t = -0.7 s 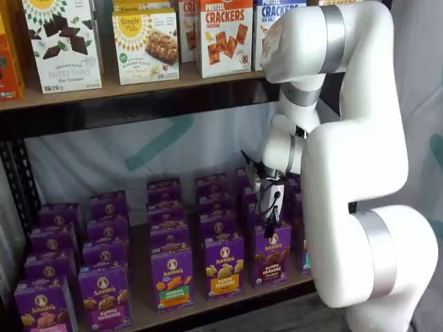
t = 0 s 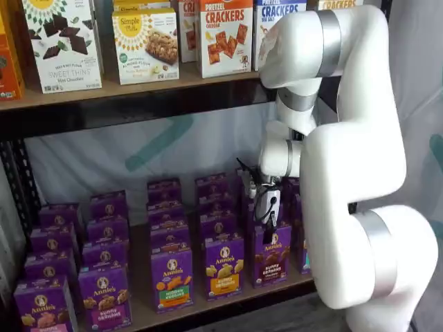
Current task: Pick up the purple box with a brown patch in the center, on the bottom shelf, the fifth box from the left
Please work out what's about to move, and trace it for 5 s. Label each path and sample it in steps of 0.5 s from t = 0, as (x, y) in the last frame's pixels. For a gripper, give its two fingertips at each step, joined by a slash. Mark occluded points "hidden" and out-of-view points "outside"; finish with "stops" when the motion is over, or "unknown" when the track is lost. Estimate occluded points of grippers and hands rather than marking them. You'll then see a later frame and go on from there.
purple chocolate Bunny Grahams box: (271, 256) (271, 256) (271, 256) (271, 256) (271, 256) (271, 256) (271, 256) (272, 257) (272, 257) (274, 260) (278, 267)
robot gripper: (267, 243)/(269, 228) (269, 246)/(269, 230) (271, 248)/(269, 231) (272, 249)/(269, 232) (270, 251)/(268, 234) (269, 252)/(267, 235) (269, 252)/(267, 237) (268, 251)/(268, 242) (267, 250)/(268, 242) (269, 253)/(270, 244) (272, 258)/(273, 249)

